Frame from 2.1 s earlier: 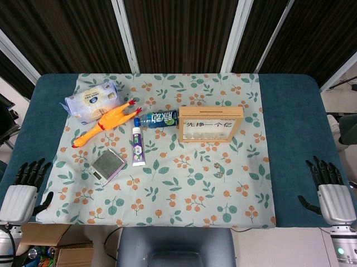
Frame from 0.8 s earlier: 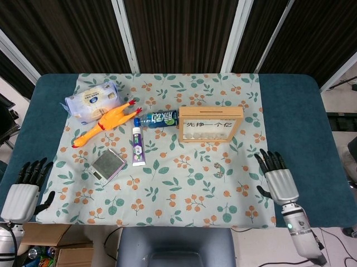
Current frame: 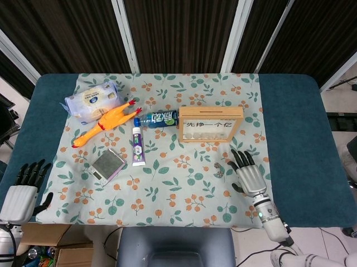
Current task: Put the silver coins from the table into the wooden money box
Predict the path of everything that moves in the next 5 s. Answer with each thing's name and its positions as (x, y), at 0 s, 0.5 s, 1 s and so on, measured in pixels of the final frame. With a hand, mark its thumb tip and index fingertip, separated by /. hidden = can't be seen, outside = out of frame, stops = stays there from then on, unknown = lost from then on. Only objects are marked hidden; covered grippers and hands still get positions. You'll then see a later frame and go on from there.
silver coin: (220, 174) (220, 174) (220, 174) (220, 174) (220, 174) (220, 174) (220, 174) (219, 174) (220, 169) (227, 139) (221, 113)
right robot hand: (233, 184)/(229, 163) (225, 184)/(223, 169) (223, 181)/(221, 171) (222, 179)/(220, 173) (222, 179)/(220, 175) (220, 180)/(218, 170) (220, 178)/(219, 172) (220, 176)/(219, 174) (220, 171)/(220, 168) (227, 140)/(226, 137) (221, 114)/(221, 111)

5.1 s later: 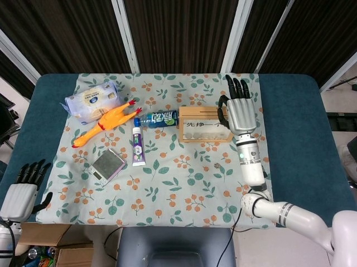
silver coin: (219, 108) (217, 111) (212, 125) (209, 135) stops
right robot hand: (219, 109)/(220, 106) (217, 112)/(217, 109) (219, 114)/(218, 95) (238, 147)/(235, 121) (241, 165)/(237, 141) (237, 173)/(231, 151) (226, 172)/(221, 158) (221, 173)/(217, 161) (219, 172)/(216, 164) stops

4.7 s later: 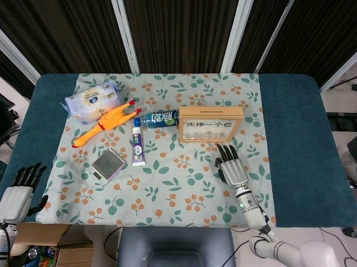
silver coin: (217, 165) (217, 165) (219, 168) (218, 168) (218, 168) (219, 168) (219, 167) (217, 157) (224, 129) (220, 115) (216, 110)
right robot hand: (220, 170)/(216, 165) (219, 169)/(216, 165) (219, 170)/(219, 167) (219, 171)/(218, 165) (219, 171)/(218, 165) (219, 169)/(218, 166) (219, 168)/(219, 165) (217, 158)/(217, 156) (224, 130)/(224, 127) (220, 117)/(220, 114) (216, 112)/(217, 109)

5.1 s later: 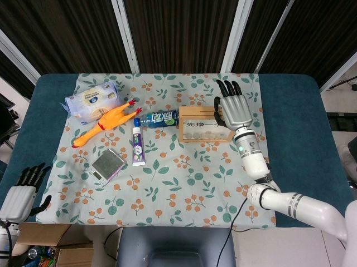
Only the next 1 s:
silver coin: (216, 111) (215, 135) (215, 135)
right robot hand: (216, 112)/(216, 110) (218, 112)/(215, 101) (262, 135)/(264, 102)

